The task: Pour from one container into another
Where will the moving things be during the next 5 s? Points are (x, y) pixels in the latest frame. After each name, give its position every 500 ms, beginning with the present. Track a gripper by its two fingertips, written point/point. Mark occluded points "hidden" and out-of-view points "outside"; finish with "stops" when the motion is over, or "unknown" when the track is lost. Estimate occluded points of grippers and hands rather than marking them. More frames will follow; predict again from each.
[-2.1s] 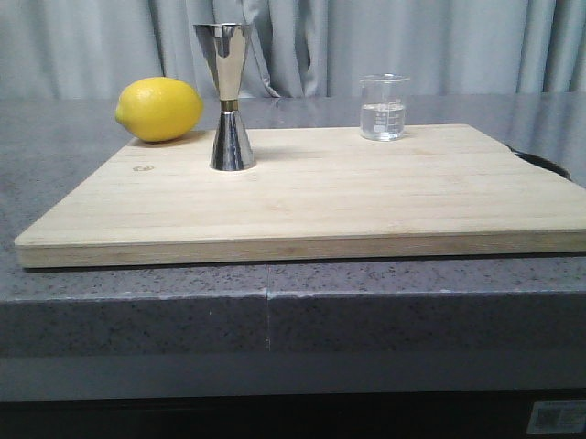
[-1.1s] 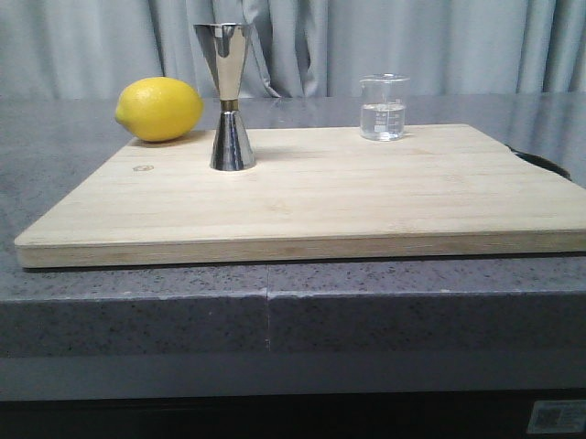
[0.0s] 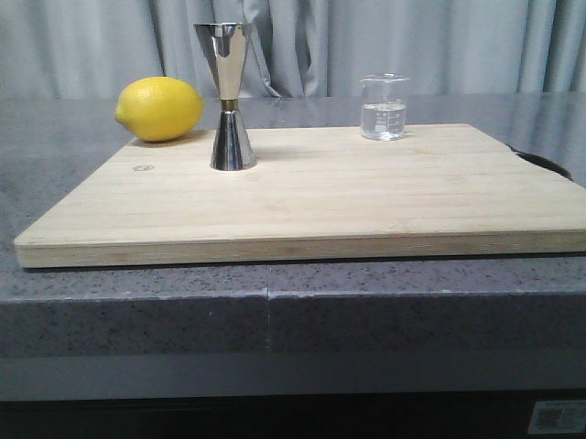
robot's left gripper: outside outside outside outside outside outside outside (84, 12)/(107, 1) (194, 73)/(215, 74) (231, 105)/(254, 105) (252, 116)/(275, 120)

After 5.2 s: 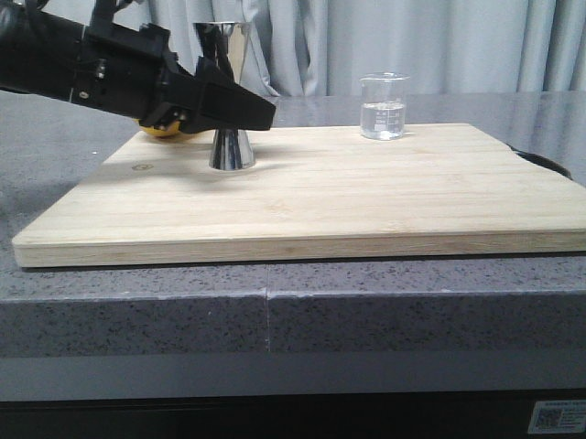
steel double-cone jigger: (228, 96) (228, 96) (228, 96) (231, 85) (233, 76) stops
robot's left gripper: (243, 114)/(266, 117) (241, 106)/(260, 106) (246, 106)/(255, 106) (249, 106)/(254, 106) (254, 87)/(258, 88) stops
robot's right gripper: outside outside outside outside outside (452, 36)/(520, 37) (397, 69)/(456, 67) (372, 101)/(427, 99) (353, 104)/(405, 106) (350, 104)/(402, 105) (354, 101)/(396, 101)

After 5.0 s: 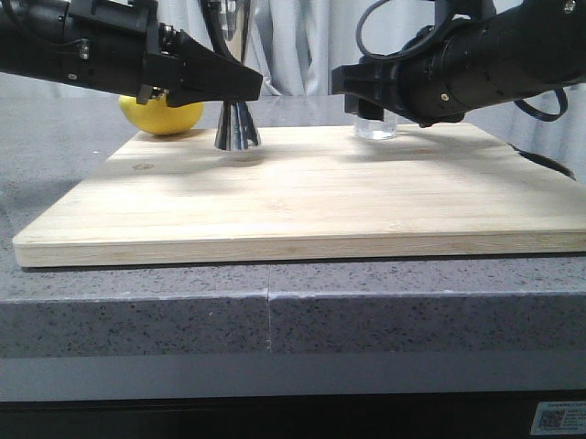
steel double-cone jigger: (233, 74) (233, 74) (233, 74) (233, 74) (233, 74) (233, 74) (233, 74) (233, 74) (234, 74) (261, 73) (280, 67)
small clear glass beaker: (376, 107) (373, 107) (372, 107) (372, 107) (369, 107) (369, 107) (363, 85) (366, 41) (337, 10) (339, 1) hidden
robot's left gripper: (254, 86)/(258, 88) (254, 86)/(258, 88) (254, 86)/(258, 88) (254, 86)/(258, 88) (254, 86)/(258, 88) (254, 86)/(258, 88) (254, 86)/(258, 88) (254, 86)/(258, 88) (254, 86)/(258, 88) (284, 88)/(288, 90) (293, 76)/(298, 76)
robot's right gripper: (354, 101)/(396, 101) (356, 101)/(394, 101) (356, 101)/(394, 101) (353, 112)/(390, 112) (344, 111)/(381, 111) (345, 112)/(380, 112) (343, 102)/(377, 100) (350, 51)/(384, 45) (314, 14)/(348, 1) (319, 15)/outside outside

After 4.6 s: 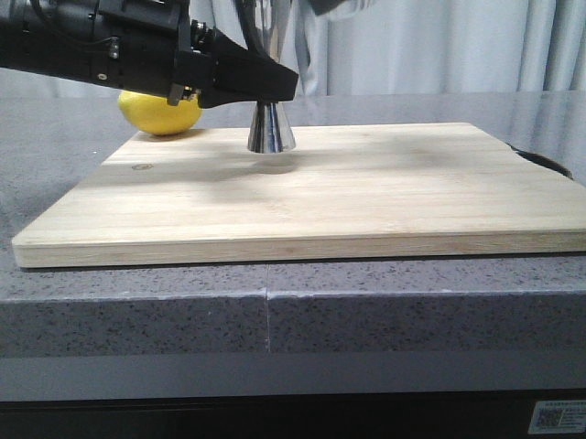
steel double-cone jigger: (267, 72) (283, 66) (288, 67) (292, 68) stops
robot's left gripper: (288, 86)/(292, 87) (303, 76)/(308, 77) (317, 79)/(323, 80) stops

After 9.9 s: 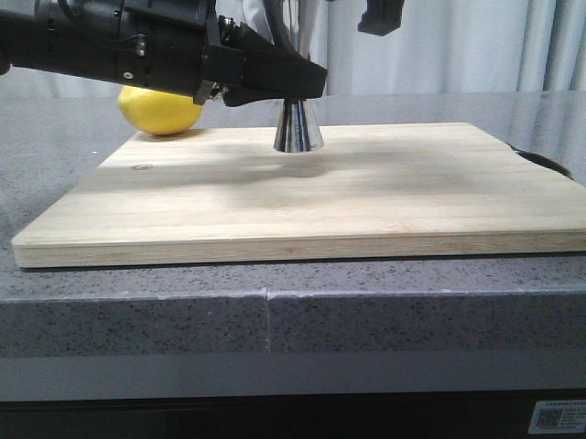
robot's right gripper: outside outside outside outside outside outside outside (451, 38)/(488, 33) (415, 118)/(446, 112) (409, 133)/(439, 124) (415, 139)/(446, 130)

